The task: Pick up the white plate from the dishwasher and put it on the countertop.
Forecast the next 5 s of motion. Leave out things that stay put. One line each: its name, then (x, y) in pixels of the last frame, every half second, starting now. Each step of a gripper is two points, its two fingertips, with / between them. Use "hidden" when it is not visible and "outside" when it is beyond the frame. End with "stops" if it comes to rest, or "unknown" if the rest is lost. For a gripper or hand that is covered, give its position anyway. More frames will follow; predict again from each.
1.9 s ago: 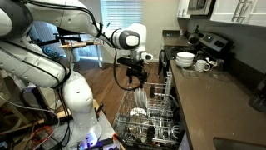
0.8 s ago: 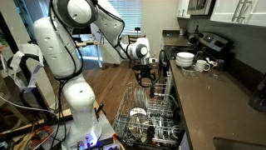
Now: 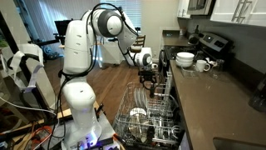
white plate: (145, 99) (145, 99) (145, 99) (145, 99) (145, 99) (145, 99) (145, 99) (145, 99) (145, 98) (145, 92) (146, 85)
gripper: (153, 87)/(144, 87) (154, 89)/(144, 88) (150, 89)/(141, 88) (149, 90)/(140, 89) (150, 92)/(141, 91) (148, 94)/(143, 93) (147, 94)/(145, 93) (146, 93)/(145, 93) (145, 92)/(144, 92) (146, 86)/(145, 86) (145, 77)/(145, 77)

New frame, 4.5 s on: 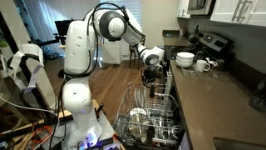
white plate: (145, 92) (146, 84) (153, 80) (159, 80) (165, 80) (167, 80) (163, 81) (160, 79) (161, 75) (167, 77) (173, 81)
gripper: (146, 86)/(145, 85) (145, 76)/(144, 76) (149, 74)/(148, 74) (156, 75)/(155, 76) (159, 75)/(158, 75) (160, 74)/(160, 75) (158, 75)/(157, 76) (154, 73)/(154, 73) (154, 69)/(153, 69) (159, 71)/(158, 71) (167, 76)/(167, 76)

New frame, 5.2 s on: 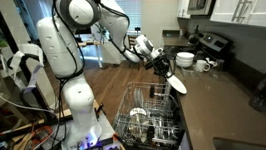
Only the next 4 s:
white plate: (176, 83) (179, 84) (181, 86) (185, 87) (191, 88) (194, 89) (197, 92) stops
gripper: (168, 78)/(167, 78) (168, 77)/(167, 78) (170, 79)/(170, 80) (177, 82)/(176, 82) (181, 82)/(181, 82) (183, 84)/(181, 85) (183, 85)/(178, 87) (177, 81)/(172, 83) (160, 80)/(158, 80)

